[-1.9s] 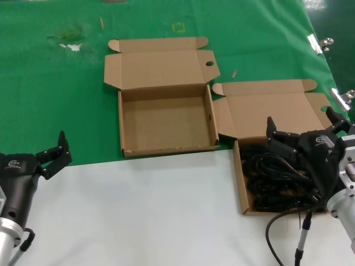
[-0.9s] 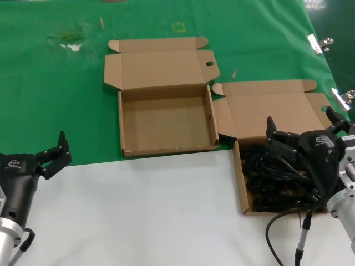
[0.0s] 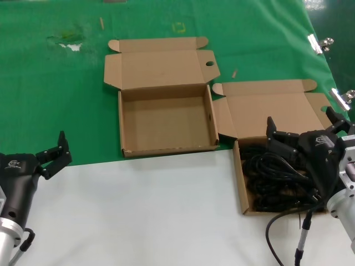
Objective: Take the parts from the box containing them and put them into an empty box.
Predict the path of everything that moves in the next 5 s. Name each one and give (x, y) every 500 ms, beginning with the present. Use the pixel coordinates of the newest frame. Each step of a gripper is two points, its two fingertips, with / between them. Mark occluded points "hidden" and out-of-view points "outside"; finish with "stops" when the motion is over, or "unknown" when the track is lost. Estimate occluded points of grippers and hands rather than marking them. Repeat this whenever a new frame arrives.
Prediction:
bundled black power cord: (293, 178) (293, 178) (293, 178) (293, 178) (293, 178) (293, 178) (293, 178) (293, 178) (293, 178) (293, 175) (293, 168)
robot's left gripper: outside/(62, 132) outside/(60, 131) (8, 128)/(54, 127) (22, 124)/(42, 124) (29, 123)/(36, 123) stops
robot's right gripper: (271, 120)/(328, 110) (271, 120)/(328, 110) (267, 120)/(324, 108) (265, 125)/(318, 96) (286, 154)/(324, 106) (312, 196)/(334, 144) (317, 219)/(333, 164) (322, 220)/(336, 169) (320, 209)/(330, 174) (319, 198)/(324, 180) (317, 188)/(319, 182)

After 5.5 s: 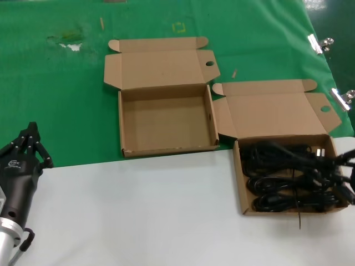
bundled black power cord: (293, 161) (255, 130) (214, 105) (181, 108) (173, 118) (181, 126) (184, 127) stops
robot's right gripper: (318, 168)/(319, 163) (288, 136)/(289, 130) (234, 110)/(235, 105) (191, 109)/(192, 104) (189, 123)/(189, 119) (200, 125)/(200, 121) (203, 125)/(205, 110) (209, 122)/(214, 93) (235, 120)/(256, 72) (264, 127)/(301, 78) (270, 133)/(310, 85)

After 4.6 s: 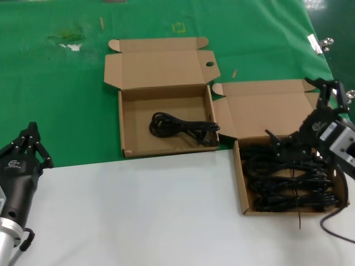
robot's left gripper: (31, 123)/(34, 123) (30, 123)/(35, 123) (25, 124)/(39, 124) (15, 125)/(48, 125) (3, 129)/(57, 129) outside/(61, 132) stops
robot's right gripper: (268, 130)/(306, 81) (269, 132)/(310, 85) (265, 126)/(312, 84) (264, 120)/(316, 87) (265, 117)/(320, 92) (267, 116)/(325, 101) (270, 117)/(327, 107) stops

